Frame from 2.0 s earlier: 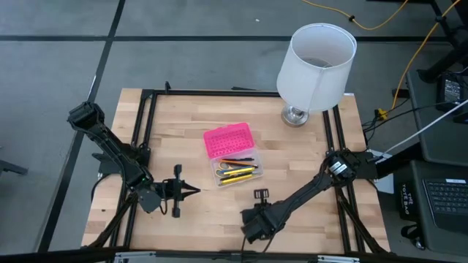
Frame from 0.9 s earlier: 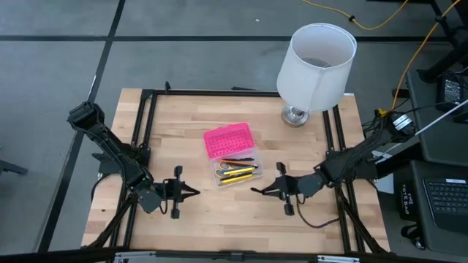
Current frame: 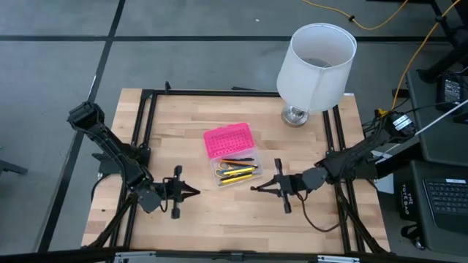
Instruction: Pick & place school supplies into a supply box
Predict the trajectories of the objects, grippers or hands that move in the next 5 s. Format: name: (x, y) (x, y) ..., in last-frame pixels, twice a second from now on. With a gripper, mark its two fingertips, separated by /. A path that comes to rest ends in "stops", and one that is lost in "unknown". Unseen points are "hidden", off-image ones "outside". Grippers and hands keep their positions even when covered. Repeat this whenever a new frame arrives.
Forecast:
robot's left gripper: (200, 193)/(200, 193) (200, 191)/(200, 192) (200, 191)/(200, 191) (203, 180)/(203, 180) (210, 167)/(210, 167) (210, 164)/(210, 164) (208, 157)/(208, 157) (210, 143)/(210, 144) (205, 120)/(205, 121) (204, 123)/(205, 124) (202, 125)/(205, 129)
robot's right gripper: (258, 190)/(258, 189) (251, 170)/(251, 169) (245, 161)/(245, 159) (240, 169)/(240, 167) (241, 165)/(240, 162) (246, 164)/(245, 160) (250, 150)/(250, 149) (250, 146)/(250, 144) (251, 143)/(251, 141) stops

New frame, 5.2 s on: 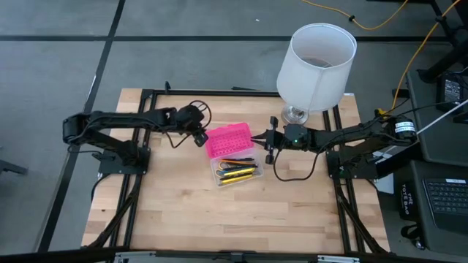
robot's left gripper: (202, 125)/(205, 130) (202, 128)/(205, 133) (206, 131)/(209, 136) (206, 130)/(208, 135) (210, 130)/(211, 133) (209, 131)/(210, 133) (208, 133)/(208, 133) (208, 131)/(208, 131) (212, 129)/(212, 129) (215, 126)/(216, 126) (216, 127)/(216, 127)
robot's right gripper: (251, 140)/(251, 137) (251, 139)/(251, 137) (250, 139)/(251, 137) (251, 139)/(251, 137) (251, 139)/(251, 137) (251, 139)/(251, 137) (251, 139)/(251, 137) (251, 139)/(251, 137) (252, 131)/(252, 130) (255, 133)/(256, 131) (265, 139)/(266, 137)

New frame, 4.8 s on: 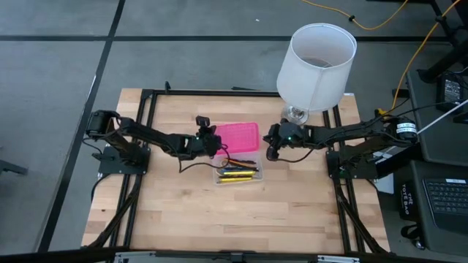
supply box with pink lid: (237, 153) (240, 156) (241, 159) (241, 167) (241, 172) (238, 172) (236, 170) (235, 170) stops
robot's left gripper: (215, 126)/(215, 126) (219, 130)/(219, 130) (221, 136)/(221, 137) (222, 144)/(222, 144) (223, 149)/(223, 149) (221, 144)/(221, 144) stops
robot's right gripper: (263, 139)/(264, 137) (269, 137)/(269, 137) (264, 137)/(264, 136) (263, 138)/(263, 138) (260, 140)/(260, 140) (253, 142)/(253, 142) (248, 147)/(248, 147) (247, 151)/(247, 151) (245, 151)/(245, 151) (244, 154)/(244, 154) (244, 155)/(244, 155)

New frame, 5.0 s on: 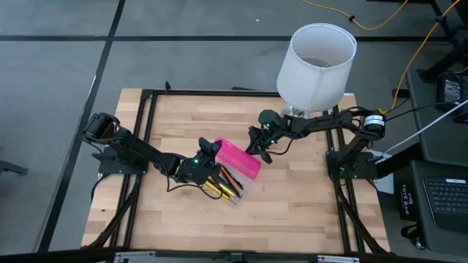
supply box with pink lid: (232, 171) (232, 171) (227, 175) (225, 179) stops
robot's left gripper: (221, 141)/(221, 144) (221, 150)/(221, 153) (203, 147)/(204, 150) (201, 150)/(202, 154) (199, 155)/(199, 159) (193, 156)/(192, 157) (189, 154)/(189, 154) (185, 143)/(185, 143) (184, 135)/(184, 135) (184, 131)/(184, 131) (184, 131)/(184, 131)
robot's right gripper: (244, 155)/(244, 155) (243, 155)/(243, 155) (237, 159)/(237, 159) (236, 171)/(236, 171) (239, 160)/(239, 159) (244, 156)/(244, 156) (247, 152)/(247, 152) (256, 141)/(256, 141) (256, 138)/(256, 138) (259, 141)/(259, 141) (275, 137)/(275, 137)

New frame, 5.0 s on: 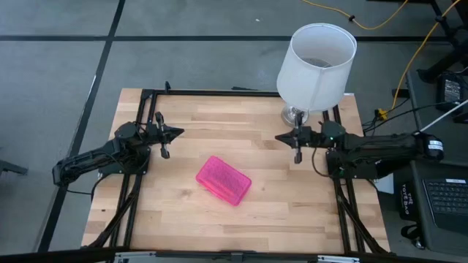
robot's right gripper: (275, 137)/(275, 137) (286, 141)/(286, 141) (286, 141)/(286, 140) (286, 141)/(286, 140) (286, 148)/(286, 146) (295, 161)/(295, 160) stops

